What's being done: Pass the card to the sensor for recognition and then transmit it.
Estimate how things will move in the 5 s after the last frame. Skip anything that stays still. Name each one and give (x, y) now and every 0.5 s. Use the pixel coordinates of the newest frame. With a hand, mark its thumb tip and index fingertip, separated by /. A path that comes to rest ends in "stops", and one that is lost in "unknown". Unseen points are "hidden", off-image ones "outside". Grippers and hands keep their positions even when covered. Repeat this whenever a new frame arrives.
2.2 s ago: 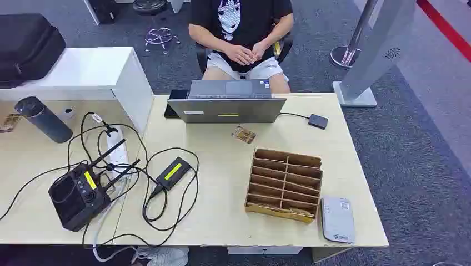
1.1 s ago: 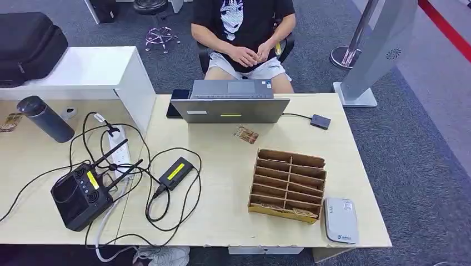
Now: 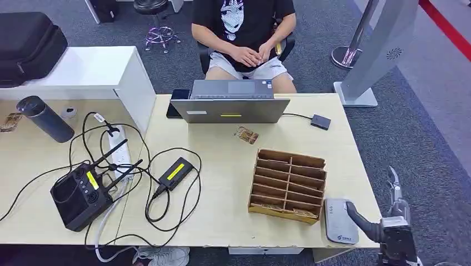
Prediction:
brown printed card: hidden (256, 65) (262, 60) (271, 53) (283, 49) (291, 38) (286, 52) (292, 56) (297, 78) (309, 119) (331, 160)
robot hand: (348, 204)/(390, 168) (329, 174)/(374, 132) (314, 131)/(349, 95) (300, 78)/(317, 57) (294, 56)/(301, 45) (298, 64)/(303, 47) (300, 72)/(312, 28) (302, 64)/(310, 36) (302, 81)/(306, 72) (315, 122)/(318, 113) (337, 164)/(337, 155)
human hand on the left: (257, 54)/(259, 61) (254, 56)/(256, 62) (256, 55)/(260, 57) (261, 52)/(267, 48) (272, 50)/(278, 43) (274, 36)/(282, 31) (275, 49)/(283, 46) (276, 58)/(284, 54) (269, 59)/(272, 65) (261, 61)/(262, 73) (257, 63)/(259, 74)
human hand on the right: (260, 54)/(260, 62) (260, 59)/(258, 68) (261, 64)/(260, 72) (263, 67)/(263, 74) (263, 68)/(265, 75) (264, 68)/(267, 74) (265, 68)/(268, 74) (266, 68)/(269, 74) (268, 68)/(268, 74) (266, 68)/(265, 74) (260, 68)/(261, 75)

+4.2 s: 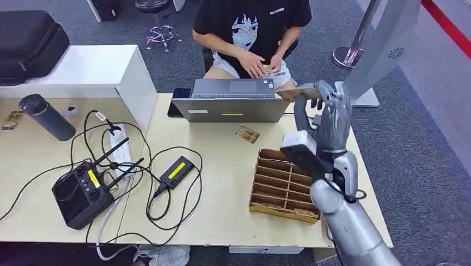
brown printed card: (297, 94) (318, 135) (339, 177) (354, 207) (350, 217) (340, 216) (327, 193) (299, 141) (272, 90) (247, 55) (224, 46)
robot hand: (302, 97)/(306, 88) (324, 139)/(326, 130) (345, 181)/(345, 171) (359, 211)/(358, 201) (353, 219)/(352, 209) (342, 218)/(341, 207) (328, 196)/(327, 184) (301, 145)/(301, 132) (273, 94)/(275, 80) (254, 67)/(258, 49) (247, 76)/(255, 47)
human hand on the left: (263, 60)/(264, 72) (260, 62)/(261, 73) (256, 64)/(258, 75) (254, 65)/(255, 76) (254, 66)/(254, 78) (254, 67)/(253, 78) (253, 68)/(252, 78) outside outside outside (252, 63)/(247, 71)
human hand on the right: (269, 68)/(267, 73) (263, 68)/(263, 74) (257, 68)/(259, 75) (254, 68)/(257, 76) (246, 5)/(249, 0) (245, 6)/(248, 0) (243, 12)/(247, 7) (241, 27)/(246, 25) (239, 41)/(244, 42) (235, 51)/(237, 48) (227, 54)/(222, 35)

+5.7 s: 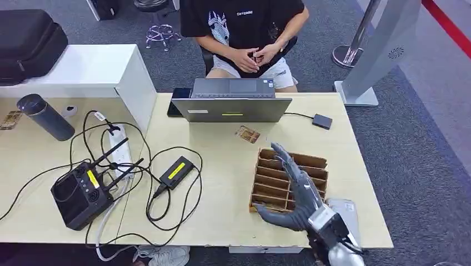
brown printed card: (255, 58) (255, 60) (255, 57) (258, 65) hidden hidden hidden hidden (274, 69) hidden (276, 65)
brown printed card: hidden (304, 213) (304, 213) (304, 213) (304, 213) (304, 213) (308, 211) (305, 204) (301, 121) (280, 66) (273, 62)
robot hand: (256, 206)/(274, 146) (298, 218)/(324, 170) (311, 239)/(302, 196) (312, 237)/(304, 195) (302, 235)/(295, 193) (306, 223)/(302, 205) (310, 215)/(310, 205) (311, 203)/(307, 190) (307, 120)/(305, 109) (282, 69)/(281, 54) (286, 77)/(292, 51)
human hand on the left: (257, 50)/(258, 68) (255, 51)/(258, 68) (257, 51)/(259, 66) (256, 57)/(258, 71) (266, 64)/(268, 76) (266, 62)/(269, 74) (266, 60)/(272, 73) (266, 57)/(272, 71) (262, 44)/(265, 35) (268, 66)/(275, 64) (262, 63)/(268, 63)
human hand on the right: (255, 55)/(258, 65) (251, 56)/(257, 67) (254, 55)/(258, 67) (254, 62)/(258, 73) (266, 69)/(269, 76) (267, 66)/(270, 74) (268, 63)/(272, 73) (268, 62)/(272, 71) (274, 65)/(278, 73) (279, 57)/(280, 67) (274, 60)/(278, 69)

